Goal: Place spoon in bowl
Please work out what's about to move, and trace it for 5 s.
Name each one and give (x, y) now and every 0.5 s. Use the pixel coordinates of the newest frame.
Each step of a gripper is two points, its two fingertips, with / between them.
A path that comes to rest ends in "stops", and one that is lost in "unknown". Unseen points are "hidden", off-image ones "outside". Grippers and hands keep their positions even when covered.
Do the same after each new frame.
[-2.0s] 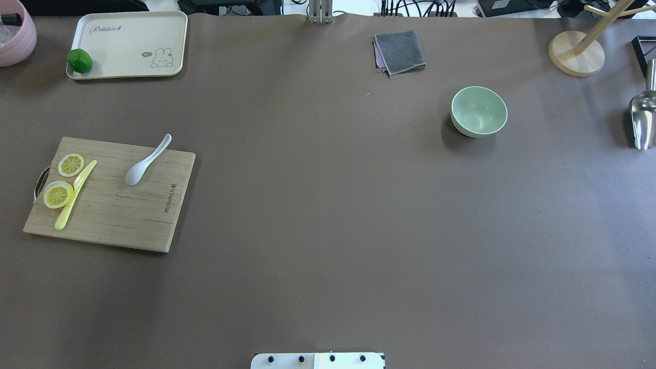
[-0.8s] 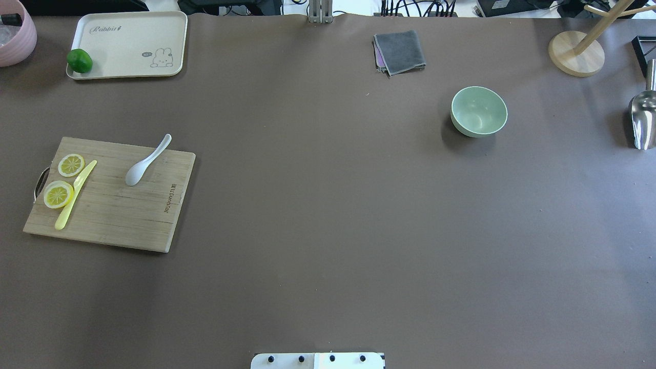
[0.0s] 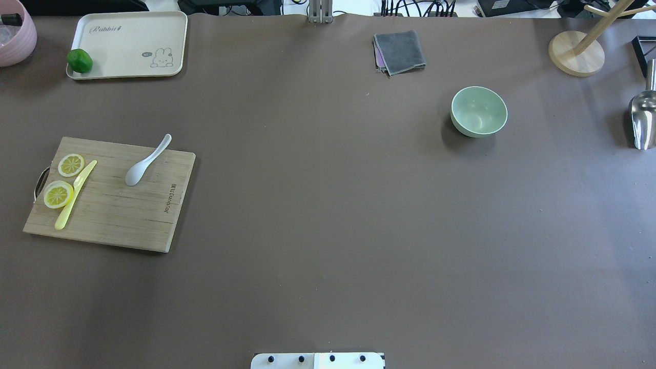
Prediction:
light green bowl: (479, 112) (479, 112) (479, 112) (479, 112) (479, 112) (479, 112) (479, 112) (479, 112) (477, 111) (464, 106) (452, 101)
robot's left gripper: outside outside outside outside (9, 110)/(45, 121) (60, 121)/(94, 131) (68, 120)/(102, 130) (72, 117)/(106, 127) stops
robot's right gripper: outside outside outside outside outside (638, 133)/outside (565, 121)/(597, 114) (511, 103)/(545, 101) (490, 112)/(523, 109) (493, 120)/(511, 119) (483, 110)/(485, 110)

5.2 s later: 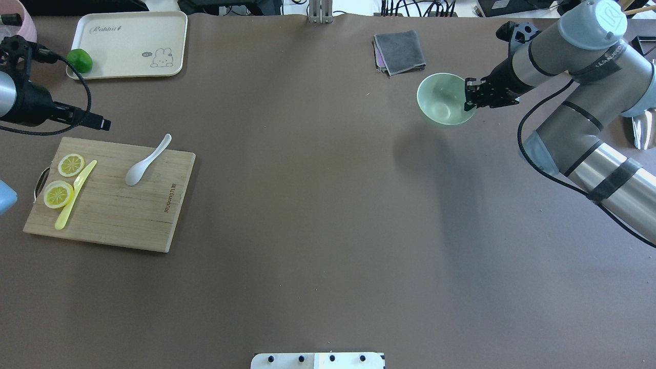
light green bowl: (447, 99) (379, 129) (313, 158) (310, 173) stops
white ceramic spoon: (147, 162) (147, 162) (147, 162) (147, 162) (147, 162) (147, 162) (147, 162) (147, 161) (147, 161) (159, 154) (194, 148)
robot's left gripper: (74, 117)/(108, 126) (77, 118)/(110, 127) (91, 128)/(123, 139) (117, 149)/(147, 162) (128, 154)/(157, 168) (123, 150)/(152, 166) (123, 155)/(151, 171) (128, 160)/(153, 174) (130, 163)/(151, 176) (141, 167)/(152, 173) (181, 152)/(193, 157)
robot's right gripper: (464, 109)/(466, 109) (391, 137)/(393, 138) (339, 169)/(341, 169) (334, 180)/(339, 181) (329, 158)/(363, 170) (385, 138)/(424, 147) (450, 112)/(490, 117) (514, 95)/(553, 97) (538, 91)/(577, 92) (575, 77)/(614, 81) outside

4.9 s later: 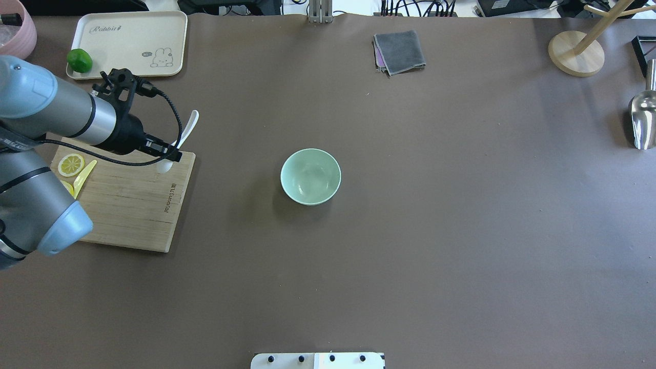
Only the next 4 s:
white ceramic spoon: (177, 145) (261, 164) (305, 173) (320, 172) stops
robot's left gripper: (168, 154)/(180, 159) (254, 175)/(267, 178) (297, 181)/(311, 183) (292, 164)/(317, 169) (204, 135)/(241, 145) (48, 104)/(83, 125) outside outside outside

